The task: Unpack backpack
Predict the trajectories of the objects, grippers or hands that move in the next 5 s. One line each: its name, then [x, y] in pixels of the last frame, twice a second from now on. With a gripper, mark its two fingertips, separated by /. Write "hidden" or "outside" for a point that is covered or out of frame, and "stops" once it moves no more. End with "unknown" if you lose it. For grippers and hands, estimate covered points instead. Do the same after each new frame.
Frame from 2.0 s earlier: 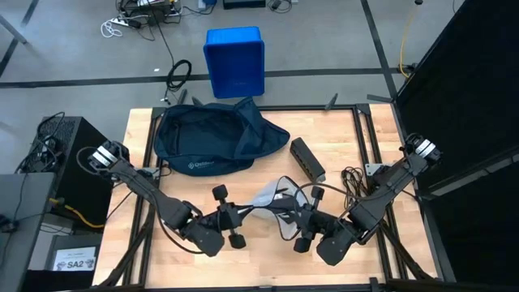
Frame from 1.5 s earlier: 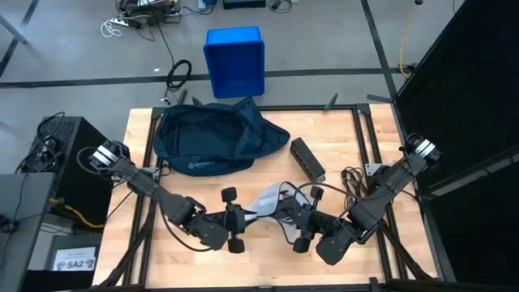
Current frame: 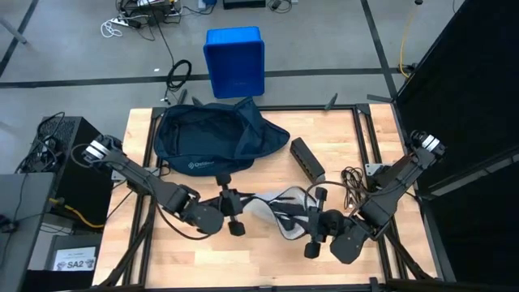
white mesh zipper pouch: [277, 211] [262, 204] [258, 204] [259, 205] [259, 204] [255, 203] [251, 198] [250, 196] [250, 196] [250, 195] [246, 190]
small black device: [285, 214] [266, 207] [269, 209] [270, 210] [269, 210] [271, 209] hidden hidden hidden hidden hidden
robot's left gripper: [255, 193]/[255, 193] [239, 178]/[239, 178] [243, 182]/[243, 182] [243, 188]/[243, 188] [244, 191]/[244, 191] [239, 184]/[239, 184] [230, 171]/[230, 171] [219, 160]/[219, 160] [227, 171]/[227, 171] [236, 173]/[236, 173] [237, 172]/[237, 172]
robot's right gripper: [289, 217]/[289, 217] [300, 225]/[300, 224] [268, 215]/[269, 210] [261, 206]/[263, 194] [254, 204]/[254, 199] [264, 210]/[264, 210] [291, 213]/[291, 213] [317, 233]/[317, 233] [313, 234]/[313, 227] [289, 199]/[294, 183] [277, 211]/[278, 198]

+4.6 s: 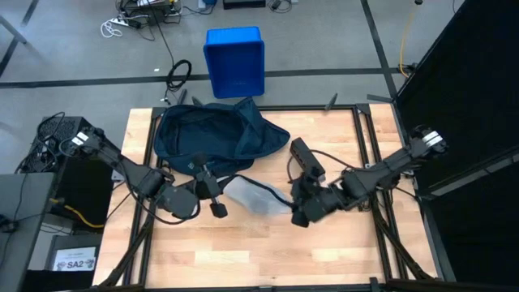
white mesh zipper pouch: [250, 195] [245, 189] [240, 184] [235, 168] [230, 144] [225, 121] [215, 122] [214, 125] [214, 128] stops
robot's left gripper: [237, 172]/[237, 172] [237, 171]/[237, 171] [235, 164]/[235, 164] [232, 152]/[232, 152] [213, 125]/[213, 125] [194, 98]/[194, 98] [186, 91]/[186, 91] [189, 105]/[189, 105] [186, 114]/[190, 118] [201, 122]/[207, 132] [204, 150]/[207, 159]
robot's right gripper: [284, 200]/[288, 184] [278, 213]/[278, 200] [272, 206]/[273, 190] [264, 184]/[264, 183] [256, 126]/[256, 126] [249, 112]/[249, 112] [238, 126]/[238, 126] [243, 121]/[244, 117] [245, 124]/[246, 112] [256, 127]/[257, 115] [259, 139]/[258, 130]

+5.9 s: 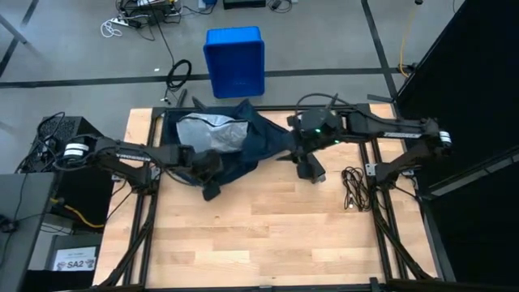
white mesh zipper pouch: [212, 132] [217, 162] [222, 192] [225, 204] [225, 204] [225, 204] [225, 204] [225, 204] [225, 204] [224, 203] [220, 200]
navy blue backpack: [223, 143] [227, 170] [232, 197] [234, 208] [234, 208] [234, 208] [232, 209] [232, 208] [233, 205] [235, 202] [236, 201]
black rectangular network switch: [307, 160] [307, 160] [307, 160] [307, 160] [307, 160] [308, 160] [309, 162] [294, 173] [268, 188] [251, 202] [251, 201]
robot's left gripper: [219, 184]/[219, 184] [252, 223]/[252, 223] [264, 225]/[262, 232] [262, 209]/[258, 225] [223, 159]/[227, 173] [219, 152]/[225, 165] stops
robot's right gripper: [276, 159]/[275, 154] [289, 174]/[288, 171] [290, 172]/[288, 168] [294, 155]/[295, 145] [304, 152]/[309, 141] [302, 160]/[310, 147] [303, 170]/[308, 160] [304, 161]/[307, 155] [269, 187]/[267, 178] [253, 213]/[248, 205] [248, 206]/[240, 186]

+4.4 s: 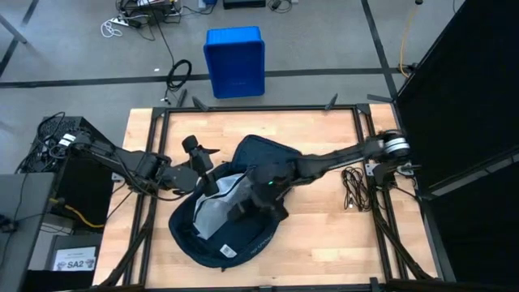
white mesh zipper pouch: [225, 204] [220, 200] [220, 199] [220, 199] [220, 199] [220, 199] [220, 199] [220, 199] [219, 198] [218, 193] [219, 192]
coiled black cable: [355, 188] [355, 188] [355, 188] [355, 188] [355, 189] [349, 190] [325, 187] [268, 189] [239, 213] [235, 215] [233, 217]
robot's right gripper: [253, 210]/[248, 203] [249, 208]/[240, 190] [266, 187]/[263, 172] [321, 179]/[324, 169] [343, 188]/[351, 182] [337, 194]/[340, 191] [312, 184]/[312, 184] [261, 188]/[261, 188] [231, 224]/[231, 224] [232, 217]/[229, 212] [247, 200]/[243, 183]

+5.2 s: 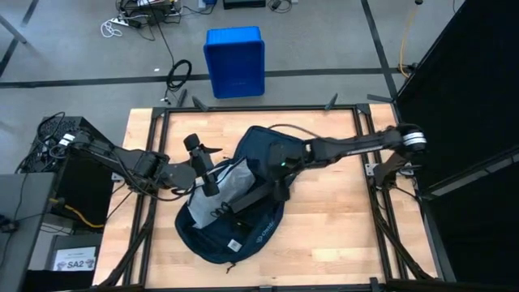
navy blue backpack: [240, 195] [240, 195] [240, 195] [240, 195] [238, 195] [238, 191] [238, 190] [238, 190] [238, 190] [241, 183] [247, 165]
black rectangular network switch: [254, 198] [254, 198] [254, 198] [254, 198] [254, 197] [253, 195] [254, 192] [254, 192] [254, 192] [254, 186] [255, 170]
coiled black cable: [232, 218] [232, 218] [232, 218] [232, 218] [232, 218] [233, 217] [234, 217] [234, 217] [234, 217] [238, 212] [247, 200]
robot's left gripper: [223, 150]/[228, 164] [223, 150]/[228, 164] [223, 150]/[228, 164] [224, 153]/[229, 166] [224, 153]/[229, 166] [223, 141]/[228, 153] [235, 119]/[239, 132] [251, 106]/[253, 120] [252, 115]/[250, 126] [251, 101]/[251, 101] [248, 77]/[248, 77]
robot's right gripper: [262, 187]/[261, 173] [289, 166]/[292, 159] [299, 145]/[305, 139] [294, 148]/[301, 144] [284, 138]/[284, 138] [275, 112]/[275, 112] [269, 125]/[269, 125] [267, 132]/[267, 132] [267, 132]/[267, 132] [272, 111]/[272, 111] [278, 73]/[278, 73]

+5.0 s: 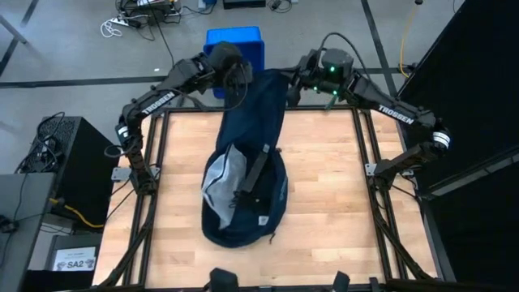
white mesh zipper pouch: [225, 185] [226, 184] [225, 187] [225, 189] [227, 192] [227, 193] [226, 193] hidden hidden [215, 191] [215, 191]
navy blue backpack: [247, 165] [247, 181] [247, 186] [247, 190] [247, 194] stops
robot's left gripper: [248, 77]/[248, 77] [244, 121]/[244, 121] [235, 187]/[235, 187] [237, 259]/[237, 259] [236, 262]/[236, 262] [226, 227]/[226, 227] [238, 204]/[238, 204] [239, 192]/[239, 193] [225, 200]/[226, 201] [229, 203]/[229, 204] [232, 204]/[232, 205]
robot's right gripper: [278, 73]/[278, 73] [266, 121]/[266, 121] [272, 190]/[272, 190] [286, 234]/[286, 234] [280, 247]/[280, 246] [280, 256]/[278, 253] [275, 247]/[272, 241] [285, 209]/[286, 200] [293, 191]/[295, 186] [288, 173]/[292, 164] [287, 174]/[288, 170]

